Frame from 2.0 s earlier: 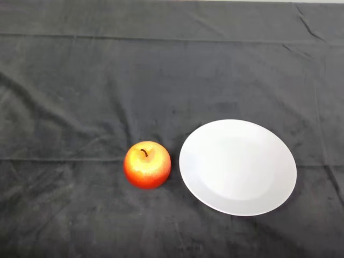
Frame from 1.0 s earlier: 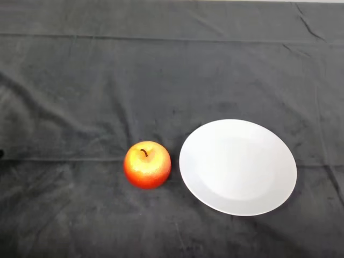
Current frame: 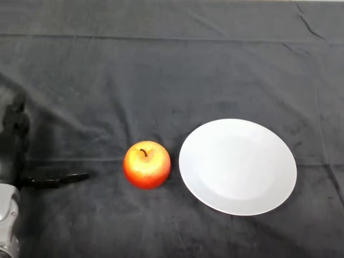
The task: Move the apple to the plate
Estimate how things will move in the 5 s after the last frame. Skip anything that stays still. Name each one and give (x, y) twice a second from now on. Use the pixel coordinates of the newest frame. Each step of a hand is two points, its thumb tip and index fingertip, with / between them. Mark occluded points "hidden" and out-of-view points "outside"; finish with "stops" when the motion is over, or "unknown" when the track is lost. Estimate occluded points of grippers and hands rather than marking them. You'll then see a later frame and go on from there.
red and yellow apple: (147, 165) (147, 165) (147, 165) (147, 165) (147, 165) (147, 166) (147, 157) (161, 130) (206, 125) (225, 155) (230, 169)
black robot hand: (88, 175)/(21, 95) (118, 189)/(70, 96) (136, 206)/(108, 101) (146, 218)/(131, 108) (152, 200)/(143, 116) (153, 193)/(157, 136) (153, 185)/(158, 128) (166, 160)/(170, 98) (207, 156)/(220, 92) (220, 185)/(244, 127) (224, 197)/(250, 143)

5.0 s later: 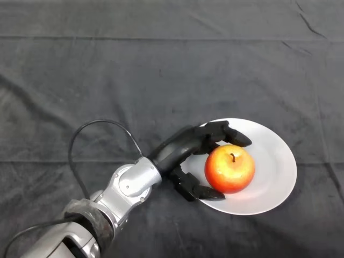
black robot hand: (224, 197)/(250, 143) (223, 198)/(240, 116) (197, 191)/(209, 86) (162, 171)/(153, 55) (119, 164)/(83, 58) (73, 149)/(13, 53) (34, 138)/(0, 56) outside outside outside outside

